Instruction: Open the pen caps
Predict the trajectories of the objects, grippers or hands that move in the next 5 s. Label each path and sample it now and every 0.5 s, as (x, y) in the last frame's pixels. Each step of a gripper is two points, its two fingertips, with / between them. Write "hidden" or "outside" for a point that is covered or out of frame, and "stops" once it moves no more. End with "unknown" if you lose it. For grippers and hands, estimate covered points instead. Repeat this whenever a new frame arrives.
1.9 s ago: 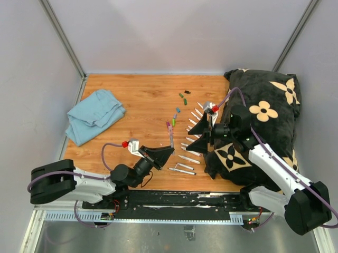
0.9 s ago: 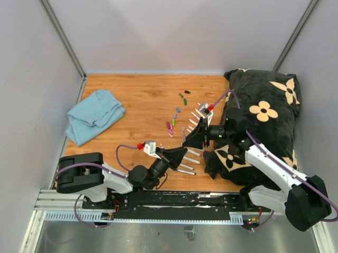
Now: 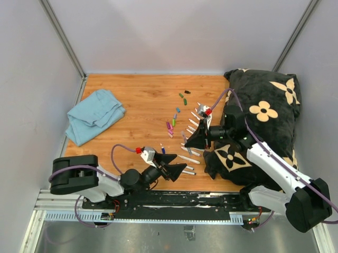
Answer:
grey-purple pen: (186, 143) (189, 144) (190, 144) (190, 144) (189, 143) (187, 142) (183, 146) (178, 153) hidden (172, 173) hidden
robot's left gripper: (177, 154)/(186, 163) (176, 138)/(184, 143) (187, 137)/(192, 137) (188, 136)/(190, 136) (182, 135)/(184, 135) (184, 132)/(186, 132) (171, 109)/(173, 109) (145, 107)/(147, 106) (145, 151)/(147, 150) (145, 159)/(147, 157) (144, 160)/(147, 158)
robot's right gripper: (185, 145)/(185, 143) (187, 146)/(188, 144) (188, 146)/(188, 144) (188, 145)/(189, 144) (187, 148)/(188, 142) (185, 147)/(185, 146) (183, 140)/(183, 138) (176, 160)/(176, 158) (173, 183)/(173, 182) (175, 177)/(175, 175) (174, 178)/(174, 175)

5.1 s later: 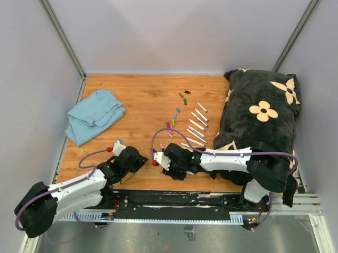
robot's left gripper: (144, 161)/(146, 158) (143, 160)/(146, 157) (143, 158)/(147, 155) (143, 157)/(149, 153) (142, 140)/(156, 137) (144, 96)/(158, 99) (140, 86)/(157, 92) (134, 87)/(152, 94) (134, 90)/(152, 97) (136, 92)/(153, 98) (137, 93)/(154, 99)
robot's right gripper: (173, 178)/(174, 175) (173, 178)/(174, 174) (174, 178)/(175, 172) (174, 178)/(174, 171) (198, 141)/(205, 122) (222, 105)/(241, 90) (232, 96)/(255, 84) (237, 96)/(262, 85) (238, 96)/(264, 85) (237, 98)/(262, 87) (237, 100)/(261, 88)

